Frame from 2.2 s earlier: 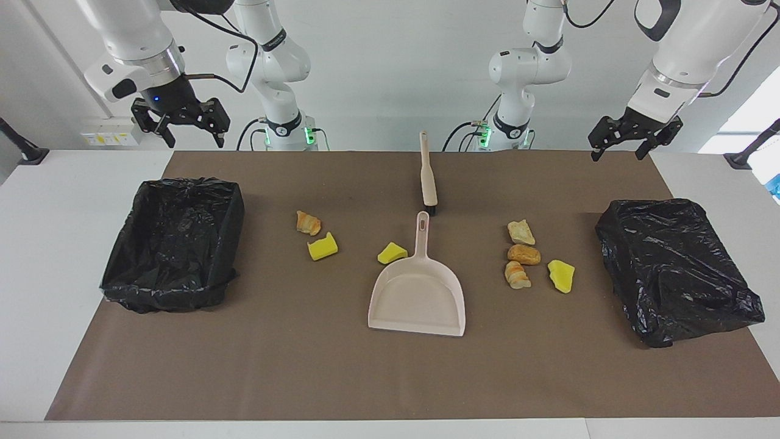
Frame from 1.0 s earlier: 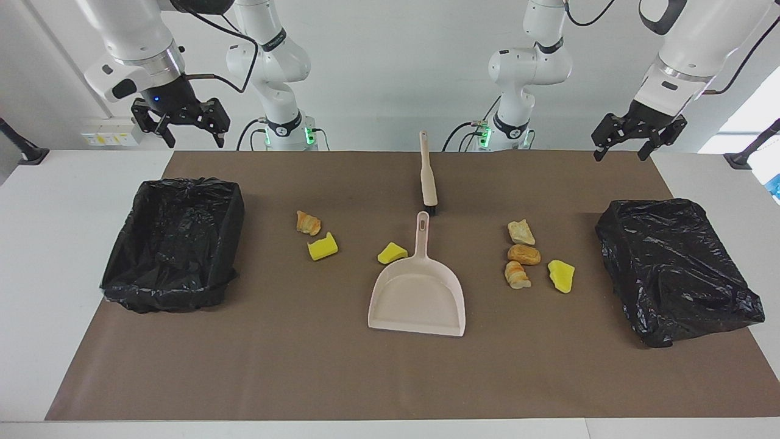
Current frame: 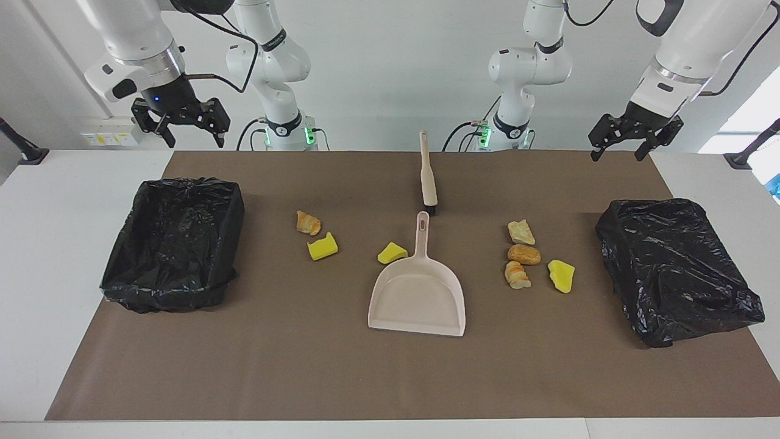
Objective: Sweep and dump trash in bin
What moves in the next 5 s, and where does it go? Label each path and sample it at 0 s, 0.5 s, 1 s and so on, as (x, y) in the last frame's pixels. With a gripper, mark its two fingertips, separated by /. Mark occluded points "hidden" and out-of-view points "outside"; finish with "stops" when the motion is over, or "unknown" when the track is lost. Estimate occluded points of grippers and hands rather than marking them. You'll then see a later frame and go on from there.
beige hand brush: (428, 178) (428, 178) (428, 178) (428, 178) (428, 178) (426, 178) (423, 178) (420, 178) (473, 193) (553, 213) (592, 226)
robot's left gripper: (572, 157)/(614, 159) (491, 152)/(530, 155) (434, 149)/(466, 152) (415, 153)/(443, 157) (408, 147)/(436, 150) (407, 146)/(435, 149) (413, 150)/(429, 152) (427, 154)/(435, 155) (461, 159)/(470, 160) (545, 175)/(555, 176) (576, 186)/(586, 186)
robot's right gripper: (175, 145)/(220, 145) (175, 145)/(220, 145) (175, 145)/(220, 145) (175, 145)/(220, 145) (175, 145)/(220, 145) (178, 145)/(224, 144) (181, 145)/(226, 144) (182, 145)/(228, 144) (210, 160)/(254, 159) (292, 185)/(332, 185) (362, 216)/(399, 219)

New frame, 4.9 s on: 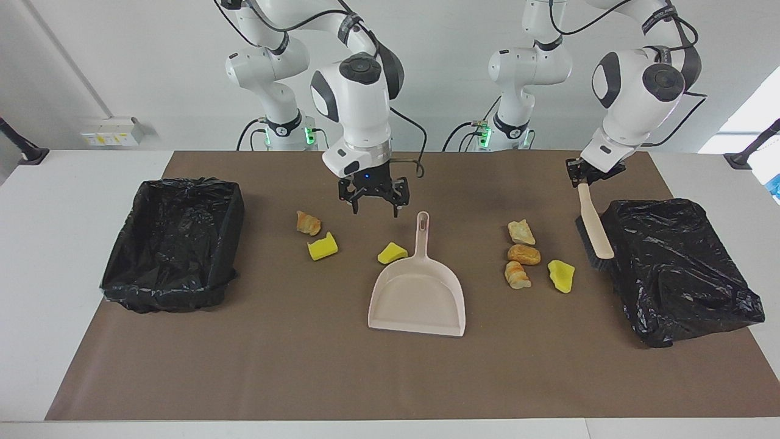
pink dustpan: (417, 290) (417, 290) (417, 290) (415, 290) (413, 278) (404, 265) (405, 255) (404, 246) (406, 242) (416, 239) (414, 240)
beige hand brush: (592, 224) (588, 236) (582, 240) (574, 245) (548, 240) (560, 237) (567, 231) (546, 224) (509, 219) (470, 213) (450, 211)
pale bread piece: (520, 232) (520, 232) (520, 232) (520, 232) (519, 231) (518, 230) (518, 230) (513, 230) (492, 227) (453, 221) (439, 220)
brown bread roll: (524, 255) (524, 255) (524, 255) (524, 255) (513, 249) (509, 248) (509, 248) (508, 248) (487, 246) (442, 238) (428, 240)
striped croissant piece: (517, 276) (517, 276) (517, 276) (517, 276) (511, 275) (508, 274) (508, 274) (508, 275) (503, 278) (495, 284) (495, 284)
yellow and green sponge piece: (561, 276) (561, 276) (561, 276) (560, 277) (534, 273) (530, 273) (531, 273) (530, 274) (521, 272) (506, 265) (506, 265)
robot's left gripper: (577, 185)/(587, 184) (572, 200)/(582, 199) (567, 204)/(577, 203) (561, 209)/(570, 208) (532, 204)/(541, 203) (559, 200)/(568, 198) (543, 190)/(551, 189) (513, 192)/(522, 191) (487, 188)/(495, 188) (452, 180)/(460, 181) (439, 178)/(447, 179)
robot's right gripper: (355, 210)/(392, 213) (400, 237)/(433, 242) (411, 237)/(433, 241) (414, 238)/(429, 240) (403, 225)/(414, 225) (363, 219)/(372, 213) (358, 224)/(362, 215) (356, 232)/(358, 223) (367, 235)/(368, 226) stops

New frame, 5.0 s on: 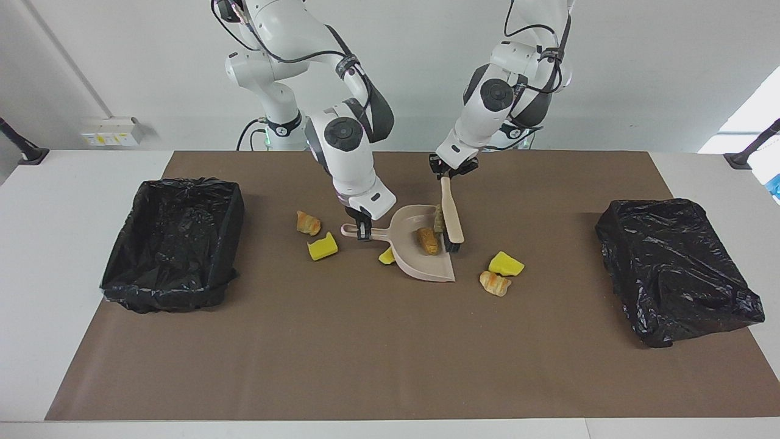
pink dustpan: (414, 240) (414, 240) (414, 240) (416, 239) (417, 241) (417, 241) (418, 243) (420, 245) (419, 245) (394, 245) (330, 246)
beige hand brush: (450, 211) (450, 210) (513, 231) (536, 253) (523, 255) (491, 240) (464, 229) (452, 222) (472, 221) (487, 217) (465, 210)
pale bread piece: (439, 220) (432, 222) (431, 222) (433, 220) (433, 221) (433, 222) (428, 224) (420, 227) (419, 227) (395, 226) (334, 224)
brown bread roll: (428, 240) (423, 243) (423, 243) (425, 242) (425, 243) (425, 244) (420, 244) (412, 245) (410, 245) (384, 244) (320, 244)
striped croissant piece: (495, 284) (495, 284) (495, 284) (495, 284) (494, 283) (467, 270) (441, 264) (428, 262) (425, 263) (400, 264) (337, 265)
yellow and green sponge piece: (506, 265) (506, 265) (506, 265) (506, 265) (501, 262) (472, 247) (446, 239) (434, 239) (436, 240) (415, 240) (354, 240)
robot's left gripper: (439, 178)/(447, 179) (435, 173)/(443, 174) (502, 193)/(511, 194) (533, 220)/(543, 221) (513, 214)/(522, 216) (469, 195)/(478, 197) (444, 185)/(453, 186) (463, 182)/(472, 182) (482, 177)/(490, 178) (460, 172)/(469, 173) (425, 166)/(434, 166)
robot's right gripper: (368, 240)/(368, 230) (368, 240)/(368, 230) (368, 240)/(368, 230) (371, 239)/(371, 229) (371, 241)/(370, 231) (371, 241)/(370, 231) (372, 246)/(372, 236) (372, 245)/(372, 236) (349, 239)/(350, 229) (268, 240)/(271, 229) (182, 234)/(186, 223)

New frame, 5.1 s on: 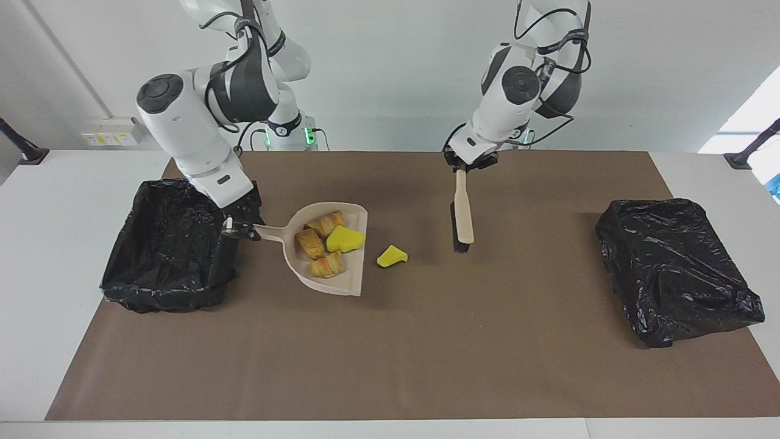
pink dustpan: (321, 246) (161, 217) (145, 206) (138, 194) (131, 190) (159, 203) (213, 228) (282, 255) (361, 282) (400, 299) (419, 313)
beige hand brush: (462, 209) (435, 203) stops
pale bread piece: (325, 223) (175, 199) (183, 200) (206, 201) (210, 199) (210, 199) hidden (210, 199) stops
brown bread roll: (311, 244) (155, 215) (168, 215) (192, 220) (188, 224) (188, 224) hidden (188, 224) stops
striped croissant piece: (328, 265) (169, 238) (174, 239) (189, 244) (186, 248) (186, 248) hidden (186, 248) stops
yellow and green sponge piece: (345, 240) (192, 215) (197, 220) (214, 228) (212, 229) (212, 229) hidden hidden (212, 229) stops
robot's left gripper: (423, 168)/(431, 167) (422, 171)/(430, 171) (422, 174)/(430, 174) (423, 177)/(431, 177) (422, 183)/(445, 183) (453, 190)/(485, 191) (505, 189)/(540, 189) (559, 177)/(597, 176) (575, 171)/(614, 170) stops
robot's right gripper: (169, 232)/(174, 221) (81, 207)/(86, 197) (64, 187)/(69, 176) (57, 167)/(62, 156) (64, 157)/(73, 147) (128, 167)/(140, 159) (223, 186)/(236, 182) (311, 214)/(324, 212) (379, 230)/(391, 229) (420, 259)/(432, 260) (414, 254)/(448, 256)

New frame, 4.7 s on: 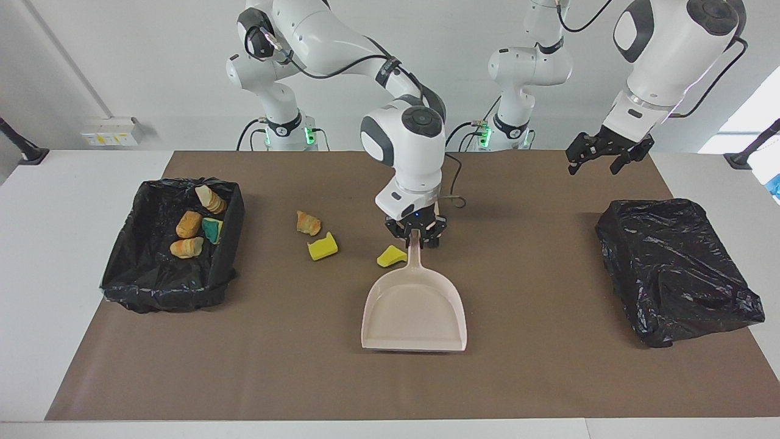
pink dustpan: (413, 307) (422, 316) (427, 321) (427, 321) (427, 321) (427, 321) (427, 321) (427, 321) (427, 324) (441, 331) (489, 335)
beige hand brush: (431, 205) (431, 205) (431, 205) (431, 205) (431, 205) (431, 205) (431, 205) (431, 205) (429, 205) (426, 207) (404, 204)
robot's left gripper: (575, 171)/(613, 170) (570, 175)/(608, 175) (545, 213)/(583, 216) (492, 256)/(532, 263) (434, 262)/(471, 271) (410, 257)/(443, 267) (414, 250)/(448, 258) (414, 251)/(444, 256) (425, 255)/(437, 257) (466, 260)/(479, 264) (530, 263)/(543, 270)
robot's right gripper: (422, 263)/(438, 264) (409, 234)/(446, 237) (410, 182)/(443, 184) (406, 165)/(437, 167) (406, 166)/(436, 167) (409, 167)/(439, 168) (410, 170)/(440, 171) (415, 177)/(440, 177) (417, 179)/(436, 180) (423, 180)/(431, 180) (401, 173)/(410, 174)

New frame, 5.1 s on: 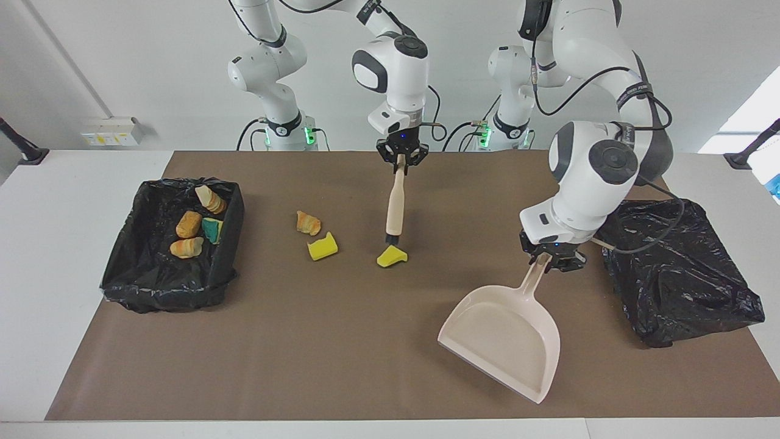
pink dustpan: (506, 335) (496, 293) (486, 254) (481, 260) (468, 260) (460, 254) (450, 245) stops
beige hand brush: (396, 202) (347, 199) (301, 197) (306, 207) (338, 221) (355, 223) (417, 227) (435, 225) (399, 228) (392, 236) (420, 237)
small croissant piece: (308, 223) (308, 223) (308, 223) (311, 229) (353, 245) (369, 248) (432, 251) (450, 247) stops
notched yellow sponge piece: (323, 248) (323, 248) (323, 248) (323, 248) (357, 263) (372, 267) (424, 277) (422, 273) (418, 273) (427, 271) (446, 268)
small yellow sponge wedge: (391, 256) (391, 256) (391, 256) (391, 256) (391, 256) (401, 257) (445, 267) (460, 261) (467, 260) stops
robot's left gripper: (552, 259)/(564, 267) (585, 235)/(593, 246) (549, 226)/(554, 237) (543, 233)/(549, 243) (530, 232)/(535, 241) (514, 225)/(517, 235) (511, 224)/(514, 234) (514, 223)/(518, 233) stops
robot's right gripper: (383, 171)/(392, 173) (332, 176)/(341, 179) (316, 165)/(323, 169) (318, 175)/(325, 179) (337, 188)/(345, 188) (366, 191)/(374, 191) (408, 194)/(416, 192) (429, 187)/(438, 185) (384, 187)/(393, 186) (375, 207)/(384, 205) (413, 201)/(422, 198)

